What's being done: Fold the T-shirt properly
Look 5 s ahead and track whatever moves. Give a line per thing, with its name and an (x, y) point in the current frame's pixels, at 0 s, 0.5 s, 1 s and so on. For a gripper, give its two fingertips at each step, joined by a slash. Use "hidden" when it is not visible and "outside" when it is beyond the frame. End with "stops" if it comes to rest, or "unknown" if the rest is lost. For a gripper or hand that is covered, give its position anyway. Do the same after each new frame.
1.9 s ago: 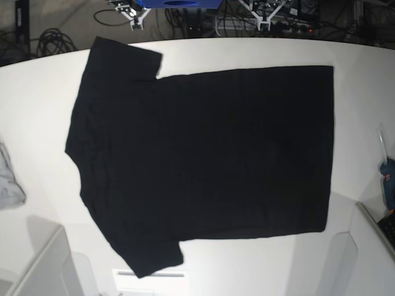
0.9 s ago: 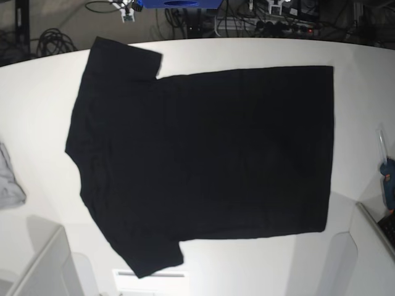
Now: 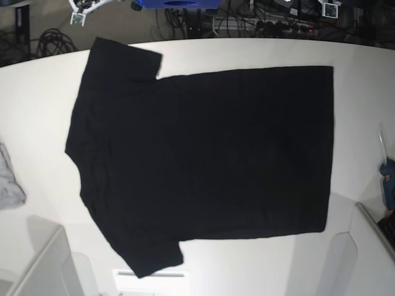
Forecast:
black T-shirt: (196, 155) (196, 155) (196, 155) (196, 155) (196, 155) (196, 155) (196, 155) (196, 155) (197, 153) (198, 151) (199, 142)
robot's left gripper: (322, 17)/(322, 17) (340, 48)/(340, 48) (359, 65)/(341, 67) (355, 61)/(338, 63) (355, 65)/(341, 69) (353, 69)/(339, 74) (342, 69)/(329, 74) (332, 79)/(320, 85) (323, 82)/(322, 82) (326, 72)/(325, 73) (326, 66)/(325, 66)
robot's right gripper: (87, 14)/(87, 14) (71, 65)/(70, 65) (89, 98)/(77, 85) (79, 95)/(68, 81) (91, 86)/(82, 77) (99, 83)/(93, 78) (98, 79)/(98, 79) (98, 79)/(98, 78) (99, 78)/(98, 78) (100, 72)/(99, 71) (101, 60)/(100, 60)

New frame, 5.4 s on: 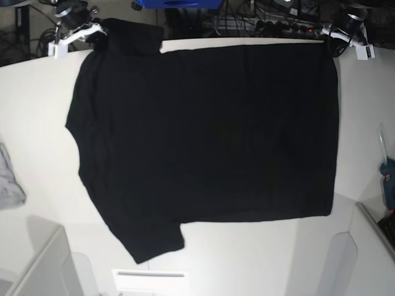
black T-shirt: (199, 136) (199, 138) (199, 141) (201, 151) (204, 160) (205, 166) stops
robot's left gripper: (327, 59)/(326, 59) (334, 77)/(333, 77) (339, 89)/(338, 89) (344, 101)/(344, 102) (347, 109)/(346, 109) (343, 121)/(343, 122) (348, 130)/(347, 131) (344, 132)/(344, 133) (340, 134)/(339, 134) (348, 141)/(335, 149) (364, 114)/(351, 123)
robot's right gripper: (99, 54)/(99, 54) (101, 80)/(101, 80) (103, 107)/(102, 107) (102, 132)/(102, 131) (100, 152)/(100, 151) (98, 164)/(98, 163) (99, 170)/(98, 170) (99, 175)/(99, 174) (100, 171)/(99, 170) (98, 175)/(93, 168) (76, 134)/(73, 126)

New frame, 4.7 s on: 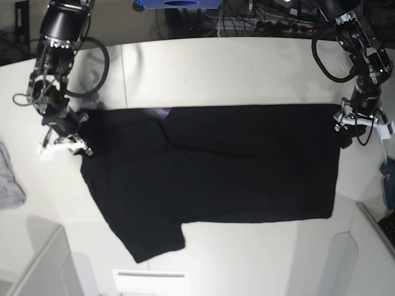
black T-shirt: (205, 168) (205, 168) (205, 168) (205, 168) (205, 168) (205, 168) (204, 157) (203, 141) (201, 123) (201, 116) (201, 116)
robot's left gripper: (354, 139)/(341, 148) (372, 102)/(360, 110) (368, 89)/(357, 98) (351, 97)/(341, 106) (341, 117)/(330, 126) (333, 121)/(333, 122) (330, 108)/(329, 108) (332, 89)/(331, 90) (333, 72)/(332, 72) (334, 66)/(333, 66) (339, 66)/(329, 68)
robot's right gripper: (90, 164)/(85, 157) (84, 124)/(79, 112) (82, 123)/(77, 110) (83, 131)/(78, 119) (83, 131)/(78, 119) (79, 124)/(78, 122) (78, 111)/(78, 110) (69, 97)/(68, 96) (68, 77)/(67, 76) (71, 68)/(70, 67) (72, 72)/(68, 63)

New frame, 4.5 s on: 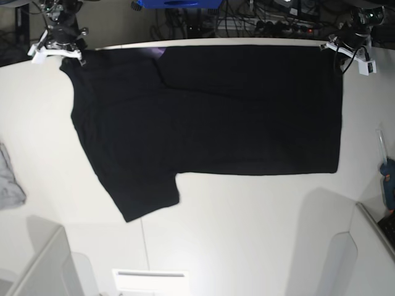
robot's left gripper: (334, 66)/(333, 66) (341, 66)/(328, 69) (379, 73)/(357, 82) (368, 103)/(368, 103) (362, 110)/(362, 110) (368, 106)/(367, 106) (367, 106)/(367, 106) (367, 105)/(367, 105) (367, 104)/(367, 104) (381, 129)/(361, 136) (367, 149)/(348, 156)
robot's right gripper: (71, 68)/(70, 67) (73, 73)/(67, 63) (44, 88)/(39, 76) (69, 140)/(61, 131) (80, 179)/(71, 170) (92, 203)/(82, 195) (111, 214)/(96, 206) (118, 207)/(103, 201) (122, 201)/(116, 199) (119, 200)/(118, 200) (119, 200)/(118, 200)

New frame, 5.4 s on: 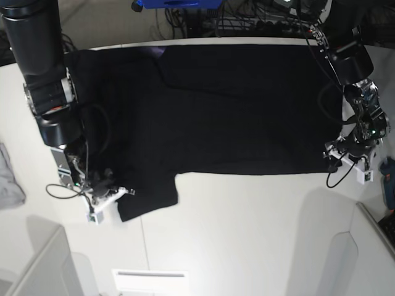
black T-shirt: (201, 116) (201, 116) (201, 115) (201, 115) (201, 112) (201, 106) (202, 99) (203, 93) (204, 88) (205, 84) (206, 83)
robot's left gripper: (349, 165)/(330, 170) (340, 174)/(323, 179) (327, 175)/(326, 176) (333, 174)/(332, 174) (329, 165)/(328, 165) (345, 155)/(344, 156) (343, 135)/(342, 135) (340, 121)/(339, 121) (347, 114)/(346, 114) (346, 107)/(345, 107) (343, 97)/(342, 96)
robot's right gripper: (119, 200)/(118, 200) (119, 200)/(118, 200) (120, 200)/(119, 200) (115, 200)/(115, 200) (112, 198)/(111, 198) (100, 187)/(99, 186) (91, 170)/(90, 170) (89, 154)/(88, 154) (82, 139)/(82, 139) (92, 118)/(92, 117) (84, 102)/(83, 102)

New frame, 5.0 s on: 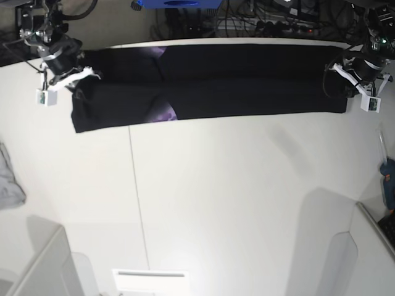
black T-shirt: (206, 83) (206, 83) (206, 83) (206, 83) (202, 105) (198, 113) (196, 118) (196, 118) (196, 118) (208, 117) (210, 115)
robot's left gripper: (343, 97)/(342, 96) (342, 91)/(341, 90) (371, 92)/(347, 90) (340, 86)/(340, 86) (329, 107)/(329, 107) (346, 133)/(346, 133) (357, 110)/(343, 114) (340, 110)/(318, 115) (320, 116)/(318, 116) (341, 113)/(340, 113) (320, 113)/(318, 113)
robot's right gripper: (84, 102)/(83, 102) (88, 90)/(87, 90) (67, 91)/(59, 86) (94, 94)/(93, 94) (88, 117)/(87, 117) (86, 137)/(86, 137) (95, 139)/(95, 139) (119, 130)/(119, 130) stops

